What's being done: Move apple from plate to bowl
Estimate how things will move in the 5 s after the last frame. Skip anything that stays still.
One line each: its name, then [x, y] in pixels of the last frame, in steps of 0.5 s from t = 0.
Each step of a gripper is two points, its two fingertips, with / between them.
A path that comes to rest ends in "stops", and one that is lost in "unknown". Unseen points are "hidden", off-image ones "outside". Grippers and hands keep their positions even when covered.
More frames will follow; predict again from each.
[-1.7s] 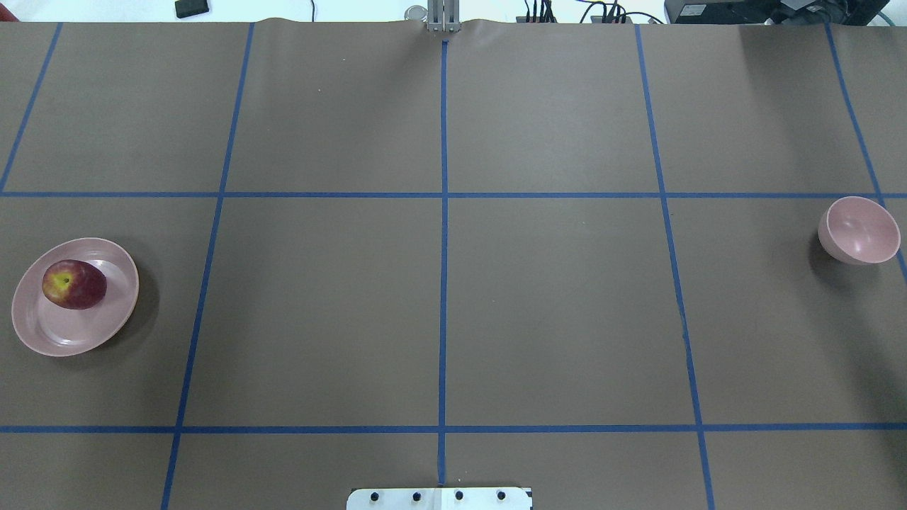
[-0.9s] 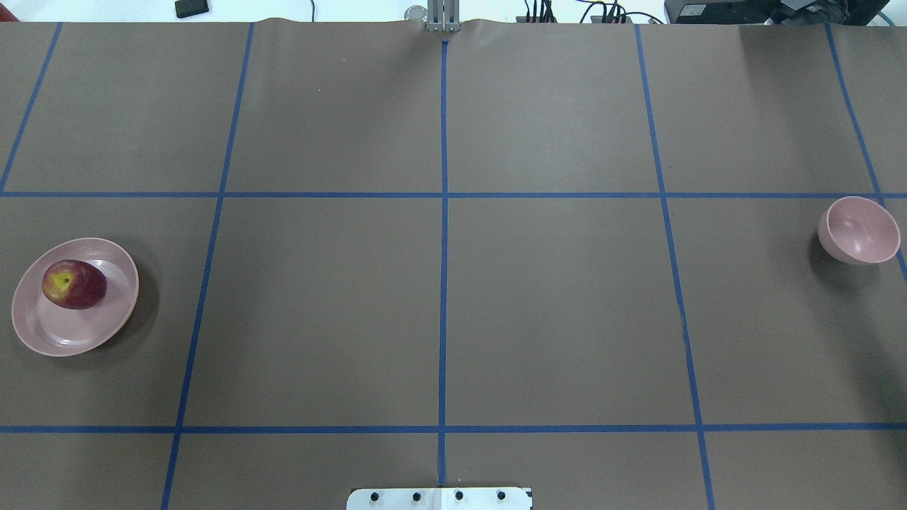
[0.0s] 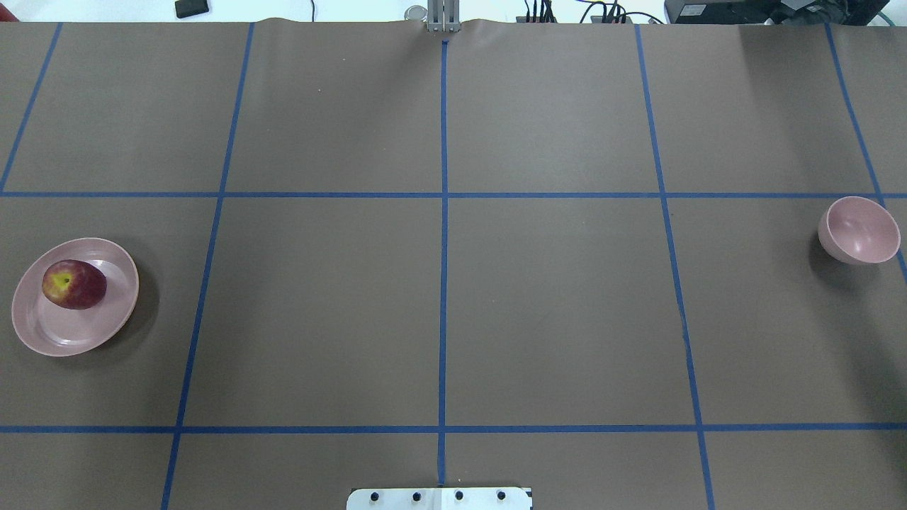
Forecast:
pink bowl: [859, 231] [859, 231] [859, 231] [859, 231] [859, 231] [859, 231] [859, 231] [859, 231] [854, 234] [830, 226] [727, 198]
robot's right gripper: outside outside outside outside outside [890, 221]/outside [865, 234]/outside [864, 237]/outside [870, 238]/[887, 236] [864, 233]/[866, 233] [737, 196]/[739, 196]

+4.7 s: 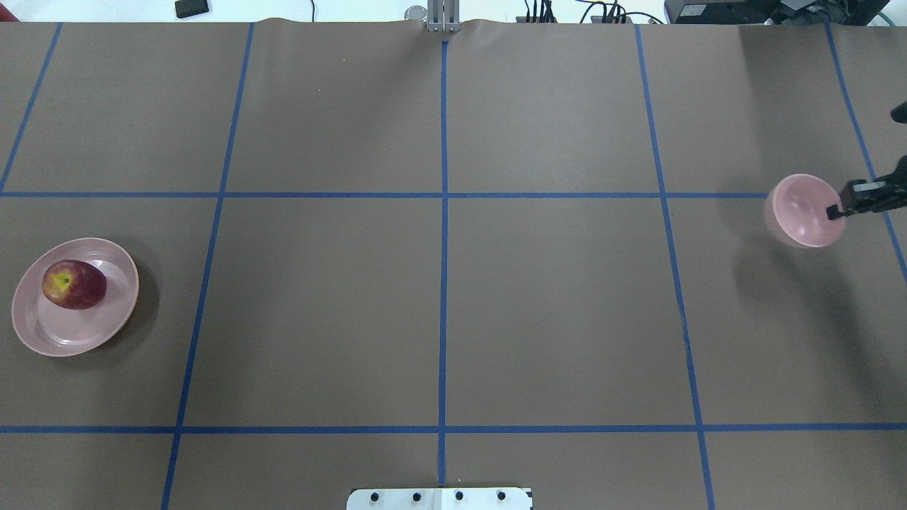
pink bowl: [805, 211] [652, 185] [499, 158] [443, 167] [445, 178] stops
robot's left gripper: outside outside outside outside outside outside outside/[26, 245] [9, 255]/[66, 267] [21, 262]/[77, 271] [40, 272]/[96, 279] [39, 277]/[94, 284]
robot's right gripper: [829, 216]/[830, 216] [626, 188]/[628, 189] [503, 164]/[505, 164] [473, 180]/[475, 181] [468, 182]/[485, 187] [495, 164]/[519, 173] [599, 162]/[625, 171] [764, 180]/[809, 190] [806, 197]/[859, 204] stops

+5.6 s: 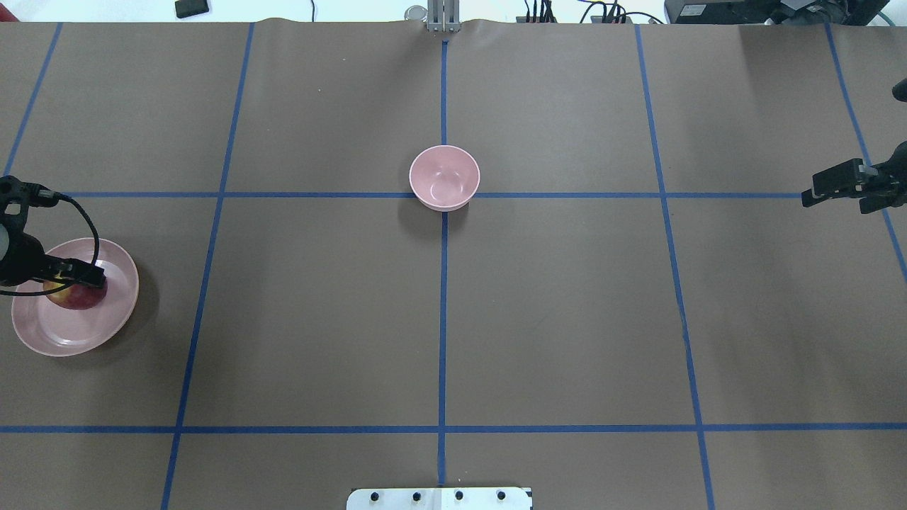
red apple: [74, 285] [77, 286] [81, 287] [87, 292] [120, 268] [212, 221] [322, 171] [431, 148] [443, 165] [444, 173] [444, 175]
robot's left gripper: [44, 276]/[98, 283] [48, 280]/[102, 287] [48, 281]/[102, 288] [59, 288]/[103, 293] [86, 268]/[130, 274] [201, 194]/[253, 198] [329, 150]/[379, 152] [409, 144]/[455, 144] [421, 160]/[464, 161] [422, 170]/[465, 171] [417, 170]/[468, 171]

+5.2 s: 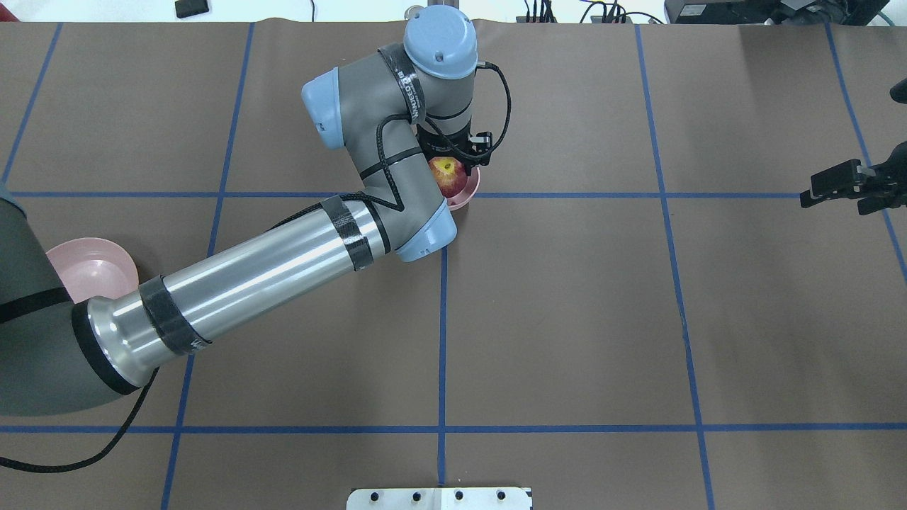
robot's left gripper: [417, 168]/[468, 170] [359, 170]/[415, 173] [167, 169]/[223, 181] outside/[21, 191] outside outside outside stops
robot's right gripper: [803, 201]/[856, 208] [801, 199]/[855, 206] [801, 197]/[855, 203] [830, 192]/[885, 195] [889, 174]/outside stops

